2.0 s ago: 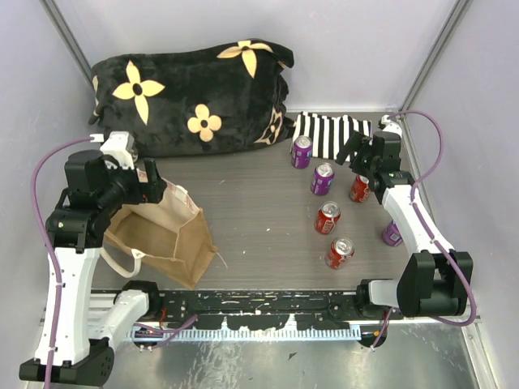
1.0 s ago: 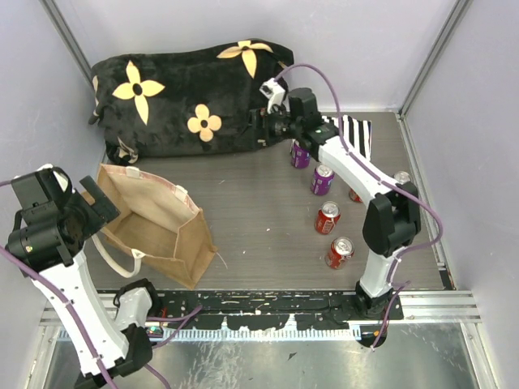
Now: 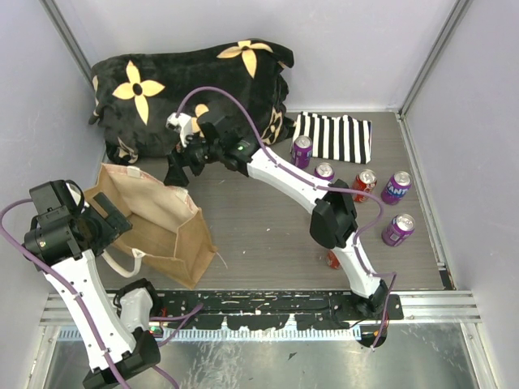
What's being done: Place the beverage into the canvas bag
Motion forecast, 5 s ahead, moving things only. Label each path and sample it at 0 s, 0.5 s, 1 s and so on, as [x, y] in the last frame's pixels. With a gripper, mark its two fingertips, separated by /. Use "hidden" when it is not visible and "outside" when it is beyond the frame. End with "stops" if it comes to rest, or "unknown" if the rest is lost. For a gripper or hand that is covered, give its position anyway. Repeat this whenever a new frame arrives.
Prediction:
tan canvas bag: [158, 226] [158, 226] [158, 226] [157, 224] [155, 221] [169, 203] [208, 200] [242, 195] [259, 201] [263, 203] [264, 204]
robot's left gripper: [102, 249]/[128, 226] [105, 246]/[130, 223] [107, 246]/[132, 224] [115, 245]/[132, 229] [125, 230]/[125, 230] [131, 207]/[131, 207] [170, 192]/[170, 192] [204, 178]/[204, 178] [223, 179]/[223, 179] [217, 189]/[217, 189] [205, 194]/[228, 195]
robot's right gripper: [165, 183]/[177, 166] [166, 187]/[177, 170] [160, 194]/[170, 176] [161, 194]/[163, 191] [168, 187]/[168, 187] [189, 167]/[190, 166] [234, 176]/[235, 176] [278, 182]/[279, 182] [302, 194]/[303, 194] [312, 193]/[313, 193] [299, 197]/[316, 191]

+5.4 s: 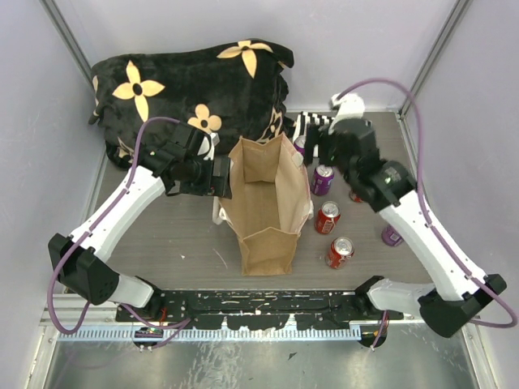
purple soda can: [302, 152] [302, 152] [302, 152] [304, 152] [304, 152] [304, 152] [304, 152] [304, 152] [307, 145] [312, 128] [311, 116]
robot's right gripper: [307, 146]/[338, 143] [295, 124]/[319, 124] [288, 132]/[312, 131] [288, 142]/[312, 140] [288, 142]/[312, 139] [290, 135]/[316, 133] [292, 146]/[317, 143] [295, 148]/[316, 146] [295, 148]/[314, 147] [299, 130]/[320, 129] [305, 106]/[329, 106]

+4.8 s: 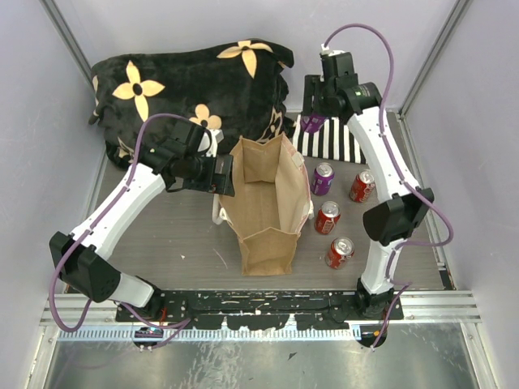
purple soda can: [315, 118] [301, 132] [280, 172] [262, 176] [257, 181] [254, 185] stops
robot's right gripper: [305, 110]/[328, 110] [290, 116]/[315, 114] [271, 164]/[294, 160] [253, 170]/[275, 165] [248, 178]/[268, 173] [245, 179]/[265, 174] stops

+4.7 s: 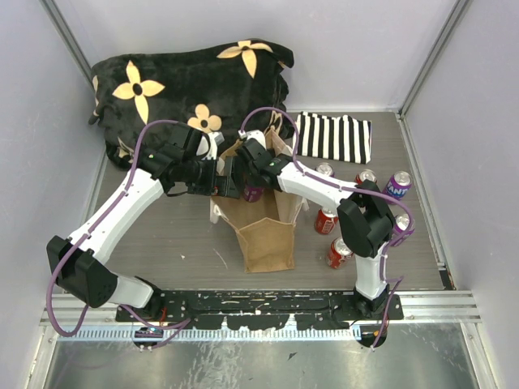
purple soda can: [323, 179] [323, 179] [323, 179] [323, 179] [323, 179] [323, 179] [324, 181] [319, 144] [310, 120] [279, 146] [271, 175]
robot's left gripper: [214, 194]/[238, 195] [214, 194]/[238, 195] [217, 194]/[241, 196] [226, 202]/[248, 208] [226, 203]/[247, 211] [224, 205]/[245, 213] [224, 205]/[245, 214] [224, 205]/[245, 213] [224, 205]/[245, 213] [224, 206]/[246, 214] [217, 194]/[239, 199]
robot's right gripper: [243, 182]/[267, 177] [245, 181]/[268, 176] [248, 167]/[273, 162] [295, 123]/[323, 127] [314, 155]/[341, 158] [314, 171]/[340, 172] [316, 173]/[335, 174] [313, 134]/[334, 137] [310, 105]/[331, 110] [278, 133]/[298, 135] [264, 169]/[285, 167]

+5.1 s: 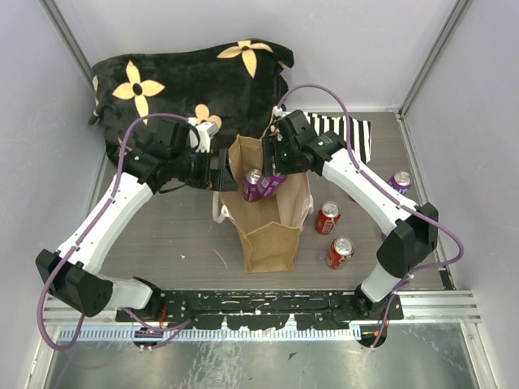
robot's left gripper: [214, 184]/[237, 187] [215, 182]/[238, 184] [216, 181]/[238, 184] [216, 184]/[238, 186] [216, 185]/[239, 187] [216, 187]/[238, 189] [216, 187]/[238, 189] [217, 188]/[239, 190] [221, 201]/[241, 209] [220, 205]/[238, 217] [222, 198]/[240, 211]
robot's right gripper: [264, 172]/[285, 170] [264, 179]/[284, 175] [264, 181]/[283, 177] [263, 180]/[282, 176] [263, 182]/[282, 177] [264, 186]/[283, 181] [262, 186]/[282, 181] [260, 185]/[282, 180] stops

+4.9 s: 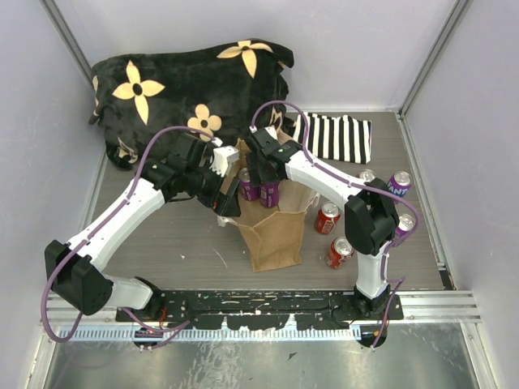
red cola can: [362, 186] [362, 186] [362, 186] [362, 186] [362, 186] [362, 186] [362, 186] [362, 186] [348, 184] [309, 188] [270, 192]
robot's left gripper: [221, 199]/[239, 212] [223, 192]/[242, 205] [225, 186]/[245, 198] [225, 186]/[245, 198] [223, 192]/[242, 205] [220, 193]/[239, 206] [219, 196]/[238, 210] [219, 196]/[238, 209] [218, 196]/[237, 209] [213, 201]/[232, 217] [212, 204]/[230, 221]
robot's right gripper: [259, 184]/[282, 178] [260, 187]/[283, 181] [260, 189]/[283, 183] [259, 187]/[284, 181] [273, 146]/[302, 144] [357, 149]/[386, 156] [355, 171]/[383, 178] [355, 180]/[374, 186] [353, 153]/[374, 159] [288, 125]/[311, 127] [249, 183]/[272, 178]

